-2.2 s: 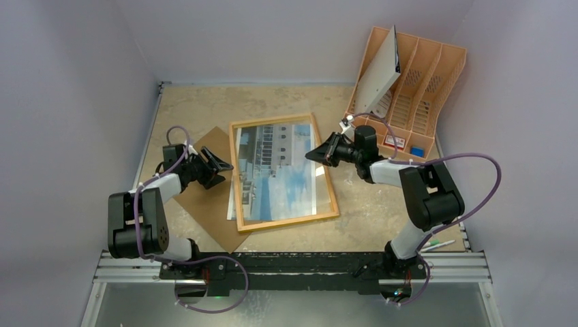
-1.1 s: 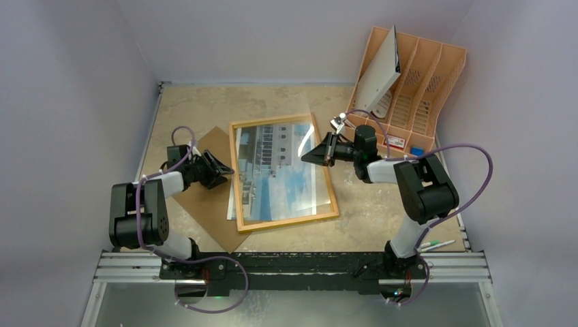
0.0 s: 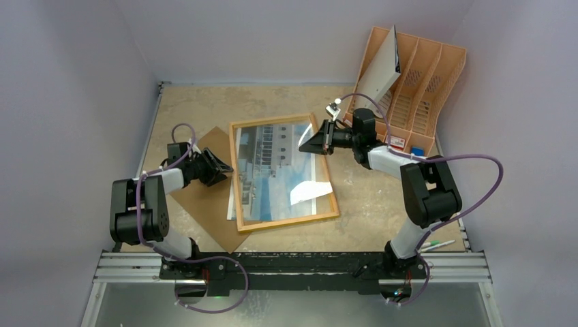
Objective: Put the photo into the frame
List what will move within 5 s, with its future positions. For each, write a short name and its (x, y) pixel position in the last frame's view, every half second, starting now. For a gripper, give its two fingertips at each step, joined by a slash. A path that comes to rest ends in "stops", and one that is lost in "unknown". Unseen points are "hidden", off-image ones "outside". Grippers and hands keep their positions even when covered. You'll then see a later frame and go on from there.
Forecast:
clear glazing sheet: (273, 158) (273, 159) (273, 161) (273, 163) (273, 164) (274, 166) (276, 168) stops
robot's right gripper: (300, 148)/(300, 148) (299, 152)/(299, 152) (298, 153)/(298, 153) (298, 156)/(298, 157) (299, 161)/(299, 162) (297, 162)/(301, 165) (294, 162)/(304, 169) (294, 161)/(308, 167) (299, 164)/(314, 170) (307, 156)/(324, 161) (307, 160)/(321, 164)

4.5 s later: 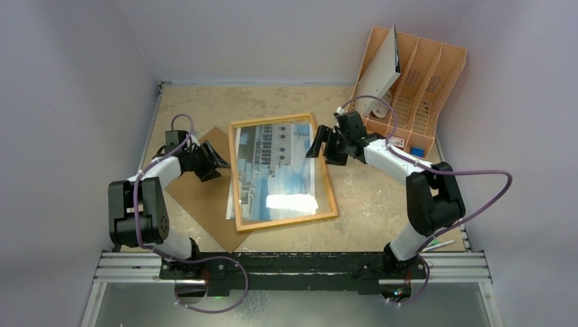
wooden picture frame: (279, 171) (279, 171) (279, 171) (279, 171) (279, 171) (280, 171) (281, 170) (282, 170) (283, 170) (283, 169) (288, 163)
clear glazing sheet: (279, 171) (279, 171) (279, 171) (279, 171) (279, 171) (280, 171) (281, 170) (282, 170) (283, 170) (283, 169) (288, 163)
robot's left gripper: (221, 173)/(229, 166) (220, 172)/(229, 164) (223, 179)/(231, 171) (213, 184)/(224, 174) (211, 200)/(223, 190) (211, 201)/(223, 191) (215, 201)/(227, 191) (229, 205)/(234, 201) (230, 202)/(231, 201) (234, 204)/(234, 203) (234, 205)/(235, 204)
robot's right gripper: (308, 155)/(325, 161) (307, 161)/(319, 165) (311, 169)/(320, 172) (320, 160)/(334, 163) (322, 167)/(334, 168) (324, 168)/(330, 169) (326, 168)/(331, 169) (326, 168)/(330, 169) (326, 168)/(330, 169) (326, 168)/(330, 169) (330, 164)/(334, 165)

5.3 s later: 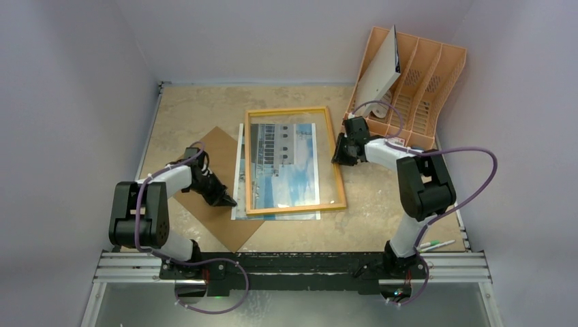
photo print of building and sky: (277, 172) (276, 172) (276, 172) (278, 171) (274, 169) (252, 162) (246, 152) (240, 142) (235, 133) stops
robot's left gripper: (234, 204)/(235, 203) (225, 203)/(235, 195) (227, 204)/(237, 195) (237, 205)/(241, 200) (237, 204)/(238, 203) (212, 171)/(213, 171) (194, 124)/(195, 124) (195, 99)/(196, 99) (216, 143)/(217, 142) (225, 145)/(226, 145) (233, 150)/(234, 150)
robot's right gripper: (334, 161)/(340, 162) (328, 151)/(343, 153) (268, 165)/(279, 164) (248, 185)/(257, 183) (246, 183)/(256, 182) (265, 152)/(279, 152) (277, 145)/(297, 148) (257, 125)/(275, 131) (255, 117)/(266, 132) (252, 111)/(266, 125) (232, 114)/(252, 121)

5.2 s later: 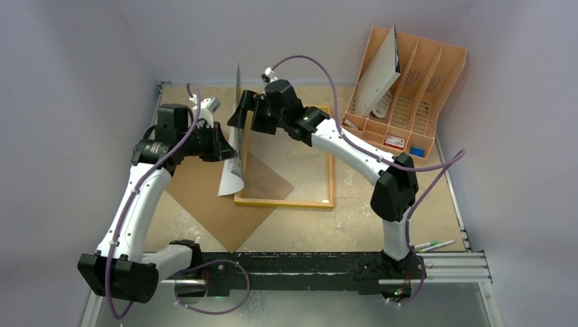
photo print of building and sky: (235, 136) (240, 140) (237, 148) (239, 155) (262, 149) (285, 148) (284, 151) stops
robot's left gripper: (236, 153)/(237, 153) (244, 160)/(245, 160) (247, 167)/(249, 167) (248, 167)/(251, 168) (243, 160)/(257, 162) (234, 161)/(249, 159) (230, 166)/(245, 163) (229, 168)/(244, 165) (224, 167)/(239, 164) (196, 177)/(211, 168) (209, 202)/(214, 197)
robot's right gripper: (230, 122)/(251, 126) (244, 125)/(260, 127) (246, 132)/(263, 134) (267, 143)/(267, 143) (292, 139)/(292, 139) (317, 140)/(317, 140) (314, 148)/(314, 148) (314, 148)/(323, 148) (322, 143)/(336, 143) (268, 141)/(281, 139) (241, 203)/(246, 197)

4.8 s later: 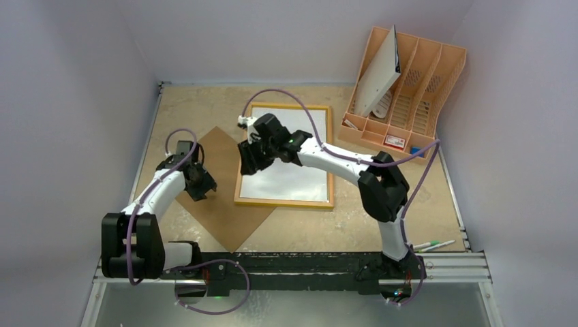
wooden picture frame: (286, 154) (286, 154) (288, 150) (293, 135) (294, 132) (293, 130) (291, 129) (290, 128) (291, 127) (294, 125) (297, 124)
photo print of building and sky: (286, 154) (286, 154) (288, 150) (293, 135) (294, 132) (293, 130) (291, 129) (290, 128) (291, 127) (294, 125) (297, 124)
brown backing board: (224, 186) (224, 186) (224, 186) (224, 186) (223, 185) (219, 185) (212, 184) (207, 179) (207, 170) (208, 159) (212, 150)
robot's left gripper: (206, 196)/(214, 189) (209, 203)/(212, 199) (208, 203)/(211, 199) (206, 203)/(210, 199) (199, 202)/(203, 198) (181, 213)/(197, 193) (182, 222)/(196, 200) (183, 217)/(196, 197) (176, 196)/(190, 178) (173, 175)/(186, 157) (177, 156)/(189, 139)
robot's right gripper: (242, 173)/(250, 168) (245, 220)/(248, 216) (250, 204)/(256, 199) (260, 187)/(270, 181) (265, 186)/(284, 178) (266, 190)/(284, 182) (251, 189)/(267, 182) (250, 185)/(264, 179) (251, 186)/(264, 179) (251, 190)/(261, 184) (250, 194)/(259, 188)

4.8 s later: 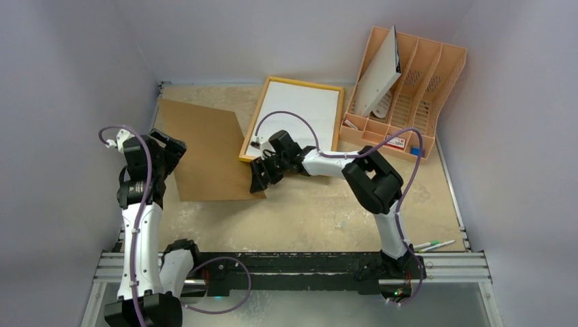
wooden picture frame: (296, 124) (297, 124) (297, 124) (297, 125) (297, 126) (297, 126) (297, 126) (297, 126) (294, 136) (288, 155) (288, 161)
photo print of building and sky: (296, 124) (297, 124) (297, 124) (297, 125) (297, 126) (297, 126) (297, 126) (297, 126) (294, 136) (288, 155) (288, 162)
brown backing board: (209, 153) (215, 147) (217, 147) (216, 140) (199, 136) (197, 136) (199, 136) (201, 137) (203, 135) (185, 131) (210, 119)
robot's left gripper: (175, 162)/(187, 144) (182, 149)/(192, 133) (199, 159)/(206, 145) (193, 146)/(197, 143) (184, 139)/(185, 138) (182, 138)/(184, 137) (184, 139)/(185, 138) (185, 139)/(187, 138) (186, 135)/(187, 135) (174, 132)/(175, 131) (175, 131)/(177, 130)
robot's right gripper: (250, 193)/(260, 187) (250, 195)/(259, 190) (248, 199)/(257, 194) (251, 197)/(261, 192) (254, 161)/(269, 155) (266, 166)/(281, 162) (267, 166)/(282, 162) (267, 169)/(281, 164) (270, 184)/(281, 178) (262, 208)/(273, 200) (254, 206)/(271, 198)

